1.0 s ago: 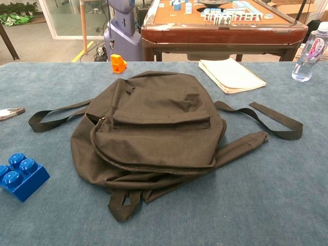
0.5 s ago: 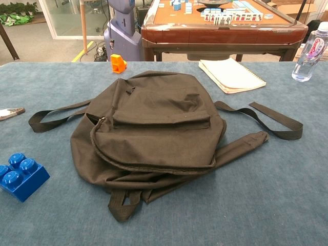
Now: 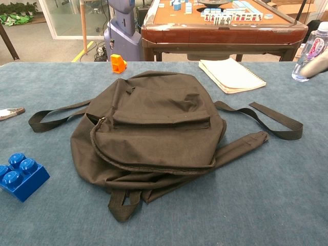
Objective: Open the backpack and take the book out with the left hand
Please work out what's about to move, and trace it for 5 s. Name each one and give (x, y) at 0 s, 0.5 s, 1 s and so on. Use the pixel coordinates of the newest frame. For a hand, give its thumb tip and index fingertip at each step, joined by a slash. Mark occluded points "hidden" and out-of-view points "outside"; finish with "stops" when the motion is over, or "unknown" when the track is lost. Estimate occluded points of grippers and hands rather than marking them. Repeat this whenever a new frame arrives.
black backpack: (149, 133) (149, 133) (149, 133) (149, 133) (149, 133) (149, 131) (150, 121) stops
left robot hand: outside outside outside outside outside outside (39, 74)/(58, 32) (119, 107)/(133, 76) (150, 133)/(165, 107) (142, 146)/(162, 118) (137, 145)/(156, 118)
right robot hand: (327, 120)/(301, 74) (235, 148)/(199, 104) (179, 177)/(149, 135) (157, 162)/(136, 127) (156, 121)/(149, 113) (168, 85)/(163, 82) (179, 59)/(175, 56) (180, 55)/(176, 53) (180, 58)/(177, 55) (181, 63)/(177, 59) (182, 65)/(178, 61)

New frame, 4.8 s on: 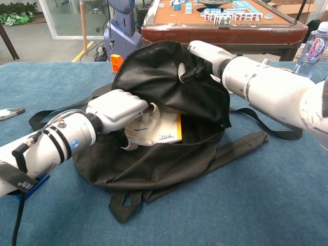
black backpack: (151, 121) (152, 120) (152, 119) (153, 117) (154, 111) (153, 107) (142, 104) (138, 107) (132, 135) (131, 142) (131, 141)
white book with yellow stripe: (152, 119) (152, 117) (152, 114) (152, 107) (149, 93) (139, 81) (128, 66) (125, 58) (101, 54) (75, 38) (64, 34)
left robot hand: (137, 146)/(157, 118) (136, 144)/(154, 117) (136, 138)/(150, 116) (138, 120)/(144, 111) (137, 95)/(138, 91) (124, 65)/(123, 62) (109, 27)/(108, 25) (104, 9)/(103, 7) (96, 1)/(98, 1) outside outside
right robot hand: (182, 64)/(178, 60) (182, 66)/(178, 63) (183, 68)/(179, 64) (186, 65)/(182, 61) (193, 53)/(189, 50) (196, 52)/(193, 49) (192, 60)/(189, 57) (188, 74)/(185, 69) (183, 89)/(179, 83) (180, 115)/(165, 89) (189, 124)/(163, 78)

